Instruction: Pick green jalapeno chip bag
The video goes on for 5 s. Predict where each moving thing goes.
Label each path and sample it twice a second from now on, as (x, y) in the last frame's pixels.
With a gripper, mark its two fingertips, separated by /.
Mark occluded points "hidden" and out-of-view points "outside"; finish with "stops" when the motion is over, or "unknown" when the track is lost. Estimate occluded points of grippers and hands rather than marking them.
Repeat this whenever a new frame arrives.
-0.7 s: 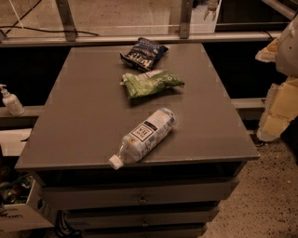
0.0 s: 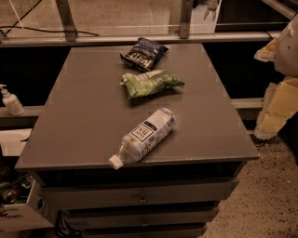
green jalapeno chip bag: (151, 84) (151, 84) (151, 84) (151, 84) (151, 84) (151, 84) (151, 84) (150, 84) (147, 83) (148, 80) (152, 68)
robot gripper: (262, 137)/(257, 130) (232, 123)/(228, 117) (207, 111)/(205, 105) (185, 100)/(183, 94) (163, 88)/(162, 83) (156, 91)/(155, 84) (152, 95)/(151, 86) (151, 96)/(150, 86) (153, 90)/(152, 85) (156, 85)/(155, 81) (162, 73)/(161, 70)

